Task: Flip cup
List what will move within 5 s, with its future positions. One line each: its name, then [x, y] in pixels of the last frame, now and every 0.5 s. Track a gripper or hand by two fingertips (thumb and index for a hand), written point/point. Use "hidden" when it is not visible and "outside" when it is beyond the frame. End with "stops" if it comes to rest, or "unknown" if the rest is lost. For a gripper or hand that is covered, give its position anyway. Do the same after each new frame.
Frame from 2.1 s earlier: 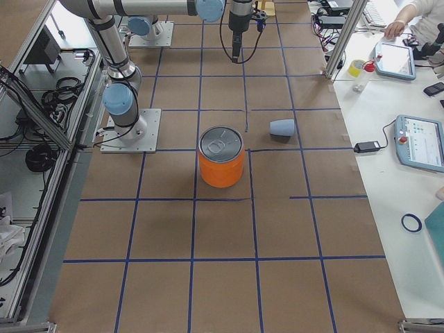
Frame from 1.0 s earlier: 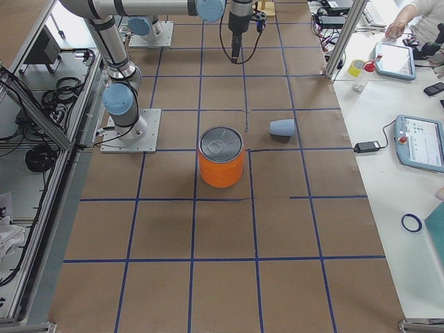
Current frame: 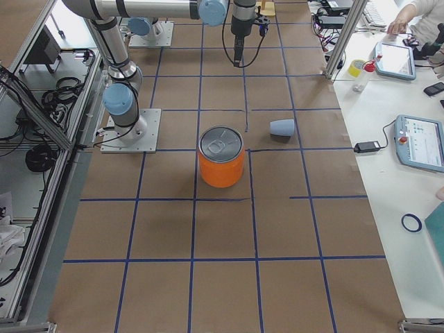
light blue cup: [282, 128] [282, 128] [282, 128] [282, 128] [283, 126] [284, 121] [283, 112] [274, 85] [265, 59] [262, 55] [258, 56]
robot's right gripper: [238, 54]/[237, 67] [257, 78]/[257, 91] [275, 109]/[276, 123] [280, 118]/[281, 132] [279, 123]/[280, 136] [281, 123]/[282, 134] [281, 101]/[285, 110] [269, 72]/[279, 76] [259, 60]/[272, 59] [253, 57]/[266, 54] [247, 62]/[259, 59]

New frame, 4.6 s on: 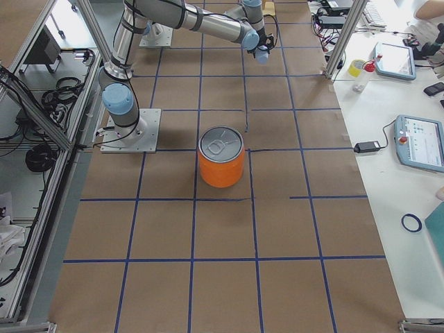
light blue cup: [262, 54] [258, 57] [253, 59] [251, 60] stops
hand on the left: outside outside outside outside outside [431, 17]/[426, 14] [404, 29]/[398, 32] [400, 33]/[393, 35] [398, 35]/[389, 37] stops
robot's left gripper: outside outside outside outside outside outside outside [236, 15]/[236, 19] [244, 36]/[246, 34] [250, 49]/[252, 46] [252, 53]/[253, 49]
robot's right gripper: [252, 57]/[265, 54] [246, 63]/[259, 60] [245, 63]/[257, 61] [243, 62]/[258, 59] [246, 55]/[261, 51] [257, 51]/[273, 53] [264, 60]/[273, 73] [254, 63]/[257, 77] [253, 65]/[255, 78] [250, 56]/[252, 69] [244, 48]/[247, 61]

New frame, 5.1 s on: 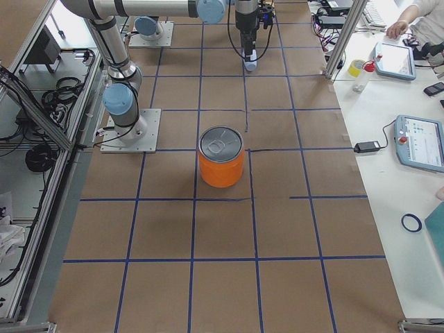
light blue cup: [250, 60] [252, 60] [258, 49] [267, 32] [266, 22] [265, 22] [265, 25] [265, 27] stops
robot's left gripper: [252, 53]/[253, 49] [255, 52]/[255, 51] [265, 41]/[265, 41] [274, 25]/[274, 25] [266, 21]/[266, 21] [267, 23]/[267, 23] [267, 21]/[267, 22] [267, 21]/[267, 22] [267, 17]/[266, 23] outside/[257, 5] outside

